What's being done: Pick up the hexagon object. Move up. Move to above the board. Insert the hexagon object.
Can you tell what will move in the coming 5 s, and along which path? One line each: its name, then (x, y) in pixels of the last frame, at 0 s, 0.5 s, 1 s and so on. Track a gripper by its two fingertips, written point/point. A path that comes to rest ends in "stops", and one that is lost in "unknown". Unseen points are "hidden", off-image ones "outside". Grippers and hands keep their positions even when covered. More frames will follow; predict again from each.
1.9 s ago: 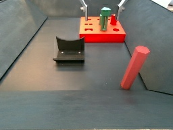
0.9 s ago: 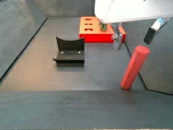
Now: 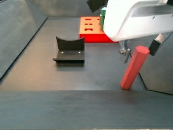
red hexagonal peg: (135, 67) (135, 67) (135, 67) (136, 65) (136, 64) (137, 58) (142, 49) (145, 37) (147, 24) (133, 14) (115, 5)
gripper: (125, 60)/(149, 54) (129, 66)/(152, 60) (127, 66)/(151, 60) (135, 63)/(146, 60) (134, 60)/(144, 57) (134, 55)/(144, 52) (140, 43)/(151, 41) (155, 33)/(169, 31) (159, 4)/outside outside outside

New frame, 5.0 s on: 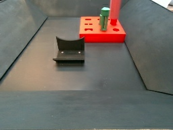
red hexagonal peg: (115, 5) (108, 3) hidden hidden (109, 2) (117, 5) (121, 8) (121, 11) (122, 13) (122, 14) (121, 14)
gripper: outside outside outside outside outside outside outside (119, 1)/(127, 3) (120, 4)/(128, 6) (119, 5)/(126, 8) (119, 5)/(126, 8)

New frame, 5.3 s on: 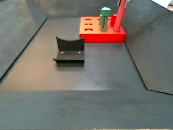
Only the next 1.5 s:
red hexagonal peg: (120, 14) (120, 16) (119, 18) (119, 20)
gripper: (119, 5)/(125, 8) (117, 5)/(123, 8) (120, 7)/(126, 9) (117, 12)/(122, 15)

